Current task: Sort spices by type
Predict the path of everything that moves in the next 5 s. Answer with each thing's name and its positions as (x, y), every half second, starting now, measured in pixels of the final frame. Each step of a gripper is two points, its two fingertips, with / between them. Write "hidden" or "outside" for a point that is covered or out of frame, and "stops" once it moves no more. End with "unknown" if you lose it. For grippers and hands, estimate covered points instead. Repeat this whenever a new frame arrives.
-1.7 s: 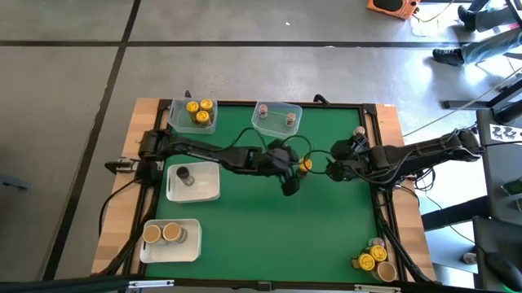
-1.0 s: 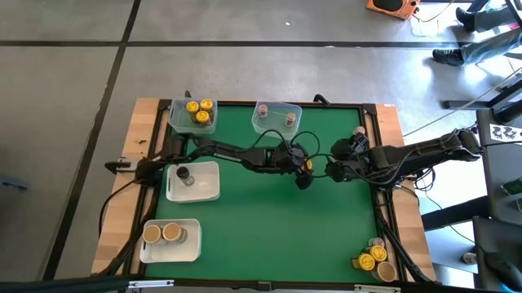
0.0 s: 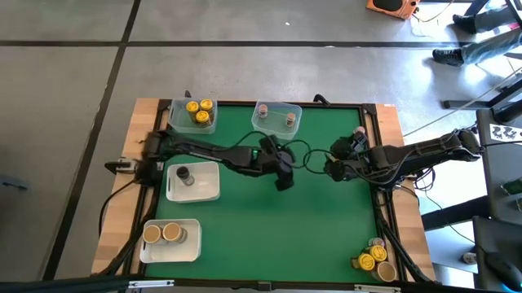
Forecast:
yellow-lidded spice jar: hidden hidden (202, 121) (196, 118) (195, 118) (194, 119) (195, 121) (194, 121) (195, 119) (194, 124) (191, 125)
robot's left gripper: (289, 153)/(293, 164) (238, 130)/(246, 139) (195, 113)/(207, 117) (186, 113)/(198, 116) (187, 110)/(198, 113) (187, 114)/(198, 117) (189, 115)/(199, 119) (188, 115)/(198, 121) (191, 111)/(201, 117) (189, 116)/(199, 122) (187, 119)/(197, 124)
robot's right gripper: (326, 154)/(340, 139) (325, 144)/(342, 130) (325, 141)/(343, 128) (325, 141)/(343, 128) (325, 143)/(342, 129) stops

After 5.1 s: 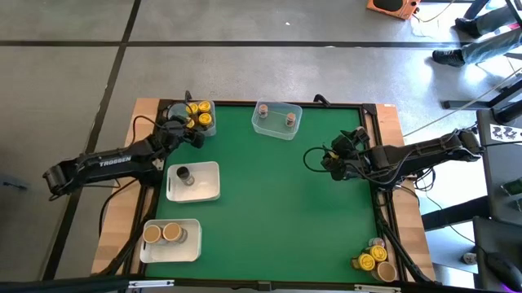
robot's left gripper: (186, 119)/(197, 124) (185, 115)/(199, 122) (203, 117)/(214, 127) (227, 135)/(234, 149) (239, 150)/(246, 163) (239, 150)/(246, 164) (239, 150)/(246, 164) (239, 150)/(246, 164) (240, 150)/(247, 164) (244, 154)/(250, 169) (248, 157)/(254, 171)
robot's right gripper: (324, 145)/(340, 132) (323, 146)/(339, 133) (321, 148)/(337, 133) (319, 149)/(334, 133) (338, 149)/(351, 131) (357, 158)/(369, 140) (365, 167)/(377, 150) (367, 174)/(377, 157) (365, 170)/(370, 161) (339, 169)/(343, 160) (319, 176)/(321, 166)

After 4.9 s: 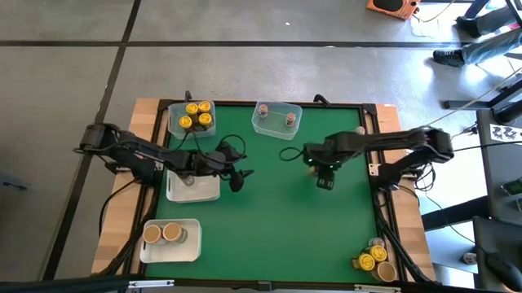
robot's left gripper: (247, 157)/(254, 171) (248, 158)/(254, 173) (248, 158)/(254, 173) (252, 156)/(258, 171) (283, 161)/(287, 178) (302, 161)/(306, 177) (306, 164)/(308, 179) (305, 167)/(306, 177) (279, 168)/(282, 179) (231, 164)/(237, 174) (204, 166)/(211, 174)
robot's right gripper: (323, 175)/(325, 165) (308, 181)/(310, 168) (310, 182)/(312, 166) (325, 174)/(331, 157) (326, 173)/(335, 160) (324, 171)/(334, 159) (324, 167)/(334, 155) stops

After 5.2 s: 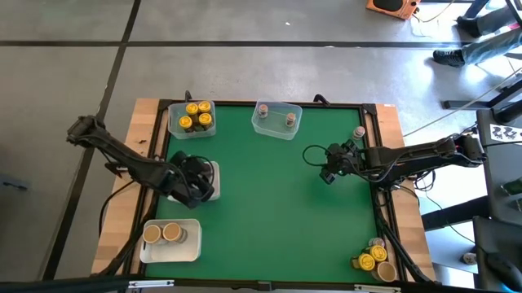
robot's left gripper: (205, 166)/(211, 173) (205, 166)/(213, 175) (200, 163)/(209, 177) (229, 159)/(237, 174) (244, 160)/(249, 176) (244, 159)/(249, 175) (245, 159)/(249, 175) (244, 159)/(248, 175) (244, 159)/(248, 175) (245, 158)/(248, 174) (241, 157)/(243, 174)
robot's right gripper: (320, 164)/(331, 152) (318, 164)/(329, 152) (317, 164)/(327, 152) (329, 141)/(342, 129) (350, 132)/(363, 122) (351, 134)/(366, 125) (349, 139)/(363, 131) (341, 140)/(354, 132) (343, 138)/(351, 133) (335, 134)/(342, 128) (305, 126)/(311, 119)

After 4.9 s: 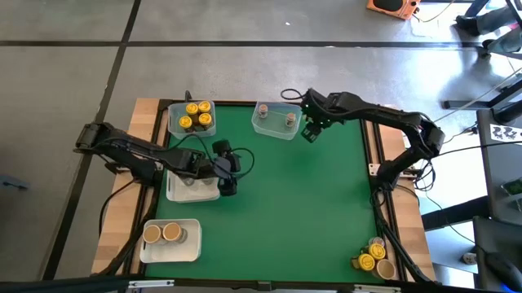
small pink-capped bottle: (263, 111) (263, 111) (263, 111) (263, 111) (262, 112) (264, 122) (267, 132) stops
small pink-capped bottle: (290, 120) hidden hidden hidden hidden hidden hidden (287, 136) stops
robot's left gripper: (242, 158)/(244, 175) (242, 162)/(242, 179) (239, 160)/(240, 176) (240, 160)/(241, 176) (240, 160)/(241, 176) (240, 160)/(241, 176) (240, 160)/(241, 176) (240, 161)/(242, 177) (249, 176)/(249, 193) (267, 202)/(266, 221) (278, 228)/(278, 247)
robot's right gripper: (312, 127)/(318, 120) (284, 126)/(289, 118) (277, 129)/(282, 122) (281, 134)/(286, 127) (280, 136)/(285, 130) (282, 137)/(287, 130) (283, 140)/(291, 128) (298, 147)/(306, 132) (332, 192)/(338, 175) (351, 245)/(354, 225) (366, 274)/(366, 253)

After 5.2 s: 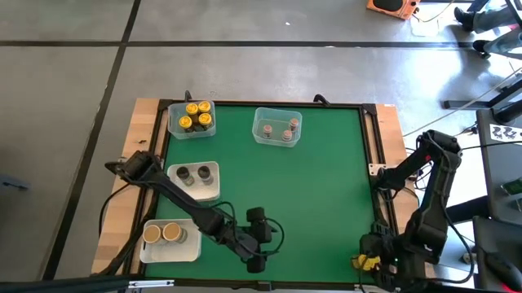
yellow-lidded spice jar: (363, 262) (363, 262) hidden hidden hidden hidden hidden hidden (281, 181) stops
robot's left gripper: (277, 231)/(278, 251) (276, 231)/(277, 250) (276, 231)/(277, 250) (271, 227)/(272, 246) (250, 210)/(250, 228) (250, 203)/(251, 220) (251, 202)/(253, 219) (261, 193)/(263, 210) (274, 170)/(274, 187) (286, 171)/(283, 186) (290, 176)/(287, 189)
robot's right gripper: (364, 274)/(364, 253) (363, 276)/(361, 254) (364, 271)/(361, 250) (352, 258)/(351, 245) (313, 215)/(313, 203) (290, 189)/(290, 178) (284, 193)/(284, 177) (310, 191)/(313, 169) (310, 194)/(315, 175) (307, 192)/(313, 173) (307, 188)/(313, 169)

